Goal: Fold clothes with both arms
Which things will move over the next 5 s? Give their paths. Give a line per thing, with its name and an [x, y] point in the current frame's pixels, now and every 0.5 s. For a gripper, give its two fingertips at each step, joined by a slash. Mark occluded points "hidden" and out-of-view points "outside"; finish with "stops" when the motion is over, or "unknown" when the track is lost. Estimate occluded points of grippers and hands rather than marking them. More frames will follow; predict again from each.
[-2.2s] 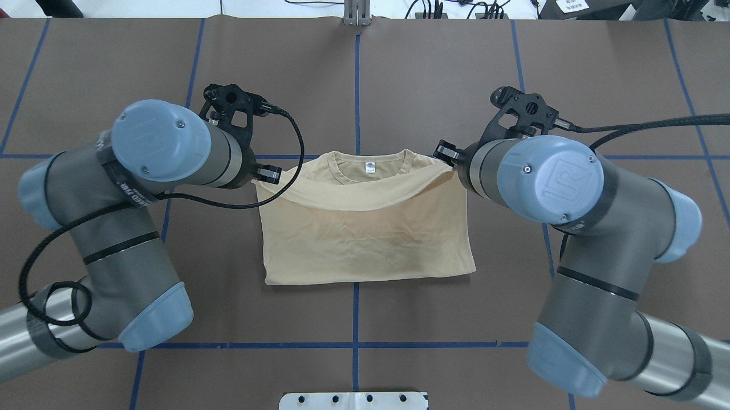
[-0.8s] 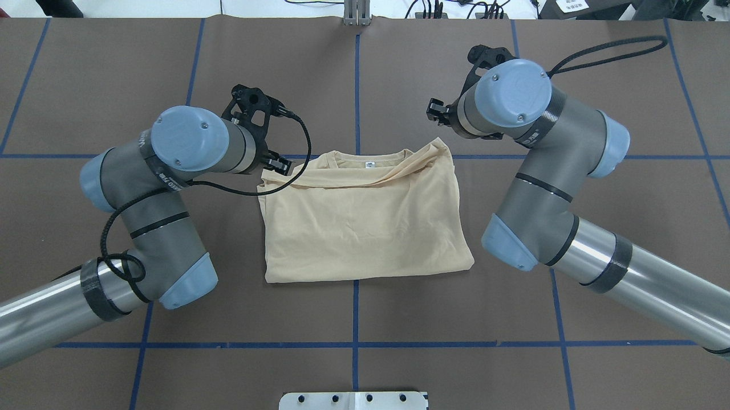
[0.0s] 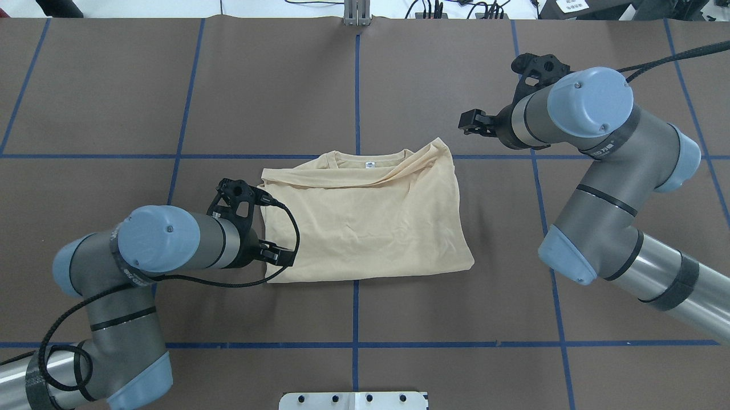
cream T-shirt: [365, 216] [365, 216] [365, 216] [365, 216] [341, 196] [317, 176] [294, 156] stops
robot's left gripper: [251, 239]/[289, 253] [261, 264]/[295, 276] [267, 270]/[293, 278] [279, 271]/[282, 272] [253, 221]/[254, 221] [234, 121]/[235, 122] [244, 67]/[248, 70] [222, 58]/[252, 80] [206, 67]/[239, 91] [200, 73]/[233, 96] [200, 73]/[232, 96]
robot's right gripper: [468, 130]/[510, 142] [467, 129]/[509, 140] [467, 129]/[509, 140] [467, 129]/[508, 140] [466, 129]/[508, 140] [466, 130]/[508, 141] [465, 129]/[507, 141] [437, 122]/[476, 139] [370, 127]/[407, 149] [323, 152]/[360, 165] [341, 172]/[360, 178]

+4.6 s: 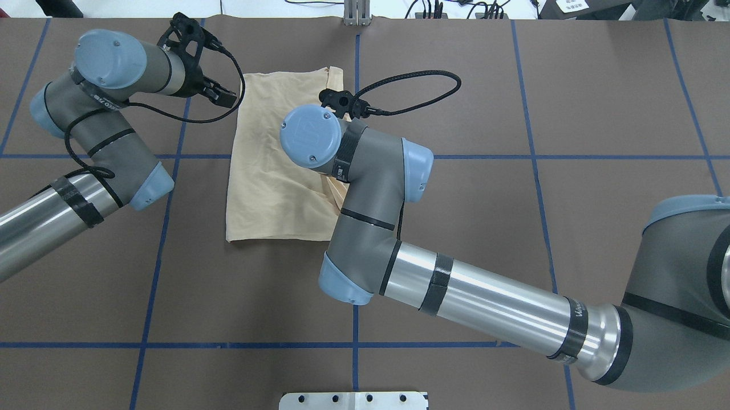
cream T-shirt: [294, 156] [294, 156] [294, 156] [294, 156] [303, 163] [347, 200] [356, 208] stops
robot's right gripper: [322, 158]/[358, 170] [346, 174]/[360, 179] [351, 183]/[365, 187] [348, 192]/[360, 196] [367, 197]/[368, 198] [419, 240]/[419, 240] [413, 237]/[433, 242] [379, 202]/[417, 210] [372, 219]/[400, 218] [379, 227]/[401, 223] [389, 224]/[395, 222]

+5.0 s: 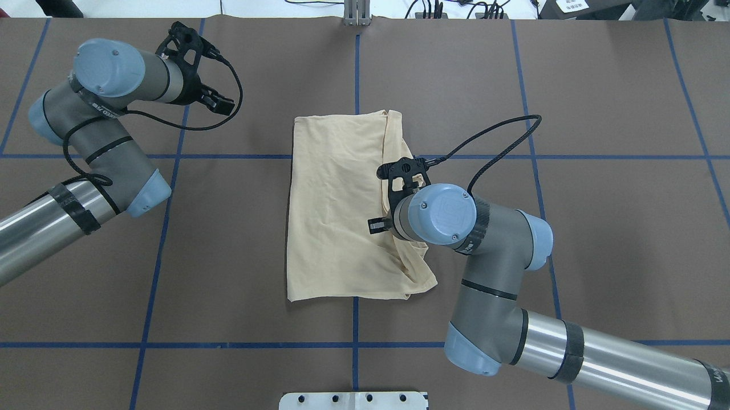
robot's left gripper: [198, 81]/[230, 104] [199, 82]/[231, 105] [201, 84]/[234, 106] [209, 96]/[242, 115] [242, 181]/[277, 193] [272, 254]/[308, 261] [294, 287]/[318, 291] [291, 292]/[314, 295] [293, 292]/[315, 296] [302, 292]/[310, 293] [305, 291]/[307, 291]
robot's right gripper: [390, 223]/[395, 222] [417, 209]/[418, 209] [446, 220]/[455, 221] [431, 203]/[470, 209] [456, 202]/[499, 210] [467, 205]/[510, 214] [466, 206]/[510, 214] [465, 206]/[508, 214] [464, 206]/[508, 214] [463, 206]/[506, 214] [440, 217]/[482, 228]

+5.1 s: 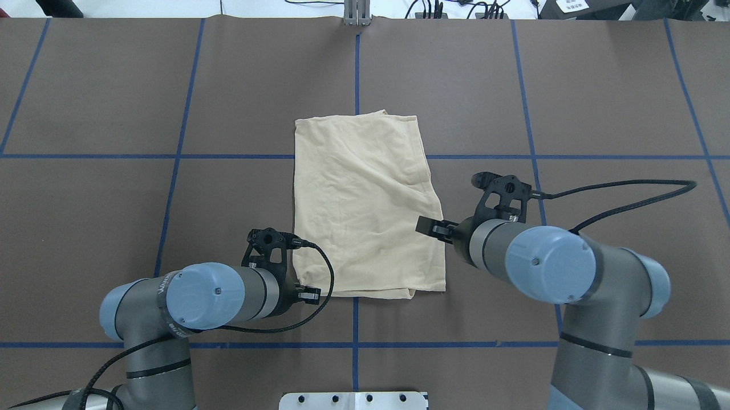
cream T-shirt: [366, 207] [366, 207] [366, 207] [366, 207] [366, 207] [366, 207] [366, 207] [366, 207] [365, 209] [364, 214] [362, 245]
robot's left gripper: [305, 290]/[307, 291] [306, 290]/[308, 290] [306, 290]/[308, 290] [307, 290]/[308, 290] [306, 289]/[308, 290] [307, 289]/[308, 290] [308, 289]/[309, 290] [308, 289]/[309, 290] [309, 290]/[310, 290] [309, 294]/[311, 294] [301, 305]/[303, 306]
robot's right gripper: [424, 226]/[467, 238] [384, 250]/[428, 262] [384, 265]/[427, 275] [384, 274]/[427, 284] [379, 279]/[420, 289] [378, 279]/[418, 290] [388, 279]/[407, 285] [396, 281]/[398, 282] [395, 280]/[397, 281] [388, 278]/[390, 279] [391, 309]/[393, 310]

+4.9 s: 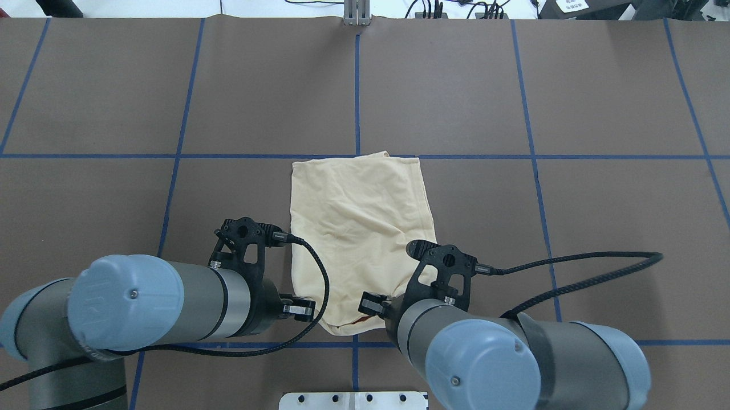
cream T-shirt: [362, 243] [364, 253] [365, 234] [368, 222] [367, 214] stops
robot's left gripper: [304, 303]/[305, 303] [298, 305]/[300, 306] [304, 248]/[306, 248] [304, 191]/[306, 191] [300, 179]/[304, 180] [277, 157]/[308, 170] [242, 131]/[277, 151] [155, 89]/[188, 116] outside/[31, 87] outside outside
robot's right gripper: [388, 302]/[391, 302] [396, 311]/[398, 311] [403, 246]/[405, 246] [398, 189]/[400, 190] [388, 164]/[391, 165] [371, 143]/[399, 154] [363, 152]/[404, 165] [465, 116]/[513, 122] [639, 112]/[693, 107] outside outside

